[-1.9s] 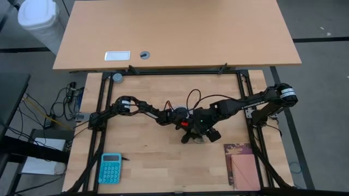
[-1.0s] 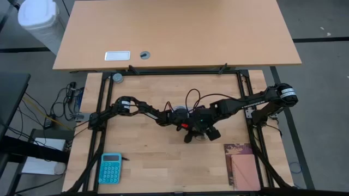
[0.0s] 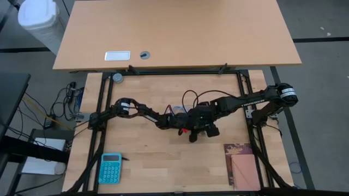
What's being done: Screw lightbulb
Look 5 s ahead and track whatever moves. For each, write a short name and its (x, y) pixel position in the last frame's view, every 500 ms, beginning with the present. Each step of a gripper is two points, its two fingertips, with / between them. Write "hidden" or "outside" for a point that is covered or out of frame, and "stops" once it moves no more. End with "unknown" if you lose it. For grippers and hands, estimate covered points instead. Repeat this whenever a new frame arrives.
white light bulb: (203, 122) (203, 120) (203, 118) (202, 117) (201, 117) (201, 117) (200, 122) (200, 127) (200, 130) stops
round lamp socket base: (201, 130) hidden hidden hidden hidden hidden hidden hidden (198, 139) stops
coiled white power cord: (177, 113) (175, 114) (172, 115) (171, 116) (170, 116) (170, 117) (173, 115) (177, 114) stops
robot's left gripper: (205, 121)/(206, 127) (204, 119)/(205, 124) (202, 116)/(205, 121) (200, 113)/(203, 118) (199, 113)/(203, 117) (200, 115)/(203, 120) (204, 122)/(206, 128) (205, 130)/(203, 136) (202, 135)/(200, 140) stops
robot's right gripper: (204, 129)/(202, 121) (204, 127)/(203, 118) (201, 125)/(202, 117) (198, 123)/(201, 115) (197, 121)/(201, 114) (196, 125)/(198, 113) (202, 129)/(200, 118) (204, 132)/(198, 121) (204, 134)/(196, 123) (202, 135)/(194, 125) (206, 134)/(199, 124)

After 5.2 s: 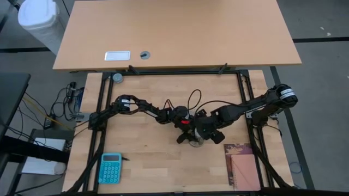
robot's right gripper: (207, 134)/(200, 124) (202, 137)/(195, 127) (201, 137)/(194, 128) (201, 137)/(194, 128) (202, 137)/(195, 128) stops

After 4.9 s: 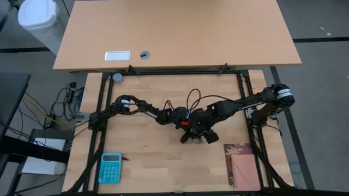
white light bulb: (200, 130) (202, 126) (203, 123) (203, 119) (202, 118) (202, 118) (202, 118) (203, 118) (203, 118) (203, 118) (204, 120)
round lamp socket base: (198, 138) (200, 134) hidden hidden hidden hidden hidden hidden (198, 125) stops
coiled white power cord: (179, 114) (179, 114) (177, 114) (174, 115) stops
robot's left gripper: (203, 132)/(201, 137) (204, 127)/(203, 132) (204, 122)/(205, 128) (203, 119)/(205, 125) (201, 118)/(204, 123) (201, 118)/(204, 123) (202, 118)/(204, 124) (202, 119)/(204, 124) (202, 119)/(204, 124) (201, 119)/(204, 124) (202, 122)/(204, 128)
robot's right gripper: (201, 136)/(197, 128) (203, 133)/(200, 125) (204, 131)/(202, 122) (203, 128)/(203, 119) (199, 126)/(202, 118) (199, 126)/(200, 117) (199, 126)/(200, 116) (199, 126)/(201, 115) (201, 124)/(203, 113) (207, 121)/(209, 110) (208, 124)/(211, 114)

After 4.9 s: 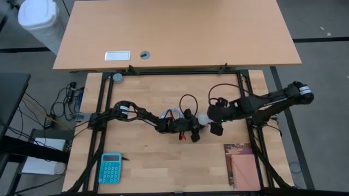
white light bulb: (203, 119) (203, 124) (197, 127) (195, 128) (192, 129) (190, 129) (190, 129) (190, 130) (194, 131) stops
round lamp socket base: (200, 126) (199, 131) (196, 136) (194, 138) (192, 139) stops
robot's left gripper: (202, 121)/(204, 127) (203, 127)/(204, 133) (197, 129)/(199, 135) (197, 133)/(198, 139) (192, 132)/(193, 138) (192, 133)/(193, 139) stops
robot's right gripper: (208, 123)/(211, 113) (208, 130)/(212, 120) (205, 132)/(210, 122) (197, 131)/(203, 122) (194, 129)/(200, 120) (189, 130)/(194, 120) (191, 129)/(196, 118) (190, 130)/(192, 117) (190, 131)/(192, 119) (191, 135)/(191, 122) (191, 136)/(191, 122)

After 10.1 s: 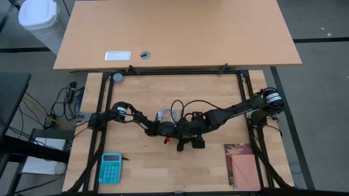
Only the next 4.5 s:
robot's left gripper: (194, 135)/(194, 141) (194, 135)/(194, 141) (194, 135)/(194, 141) (194, 134)/(194, 140) (194, 132)/(194, 138) (193, 129)/(194, 135) (192, 127)/(194, 132) stops
robot's right gripper: (192, 138)/(192, 127) (192, 138)/(192, 127) (192, 138)/(192, 128) (192, 137)/(192, 128) (192, 136)/(193, 128) (191, 134)/(194, 126) (190, 132)/(194, 124) (189, 130)/(195, 124) stops

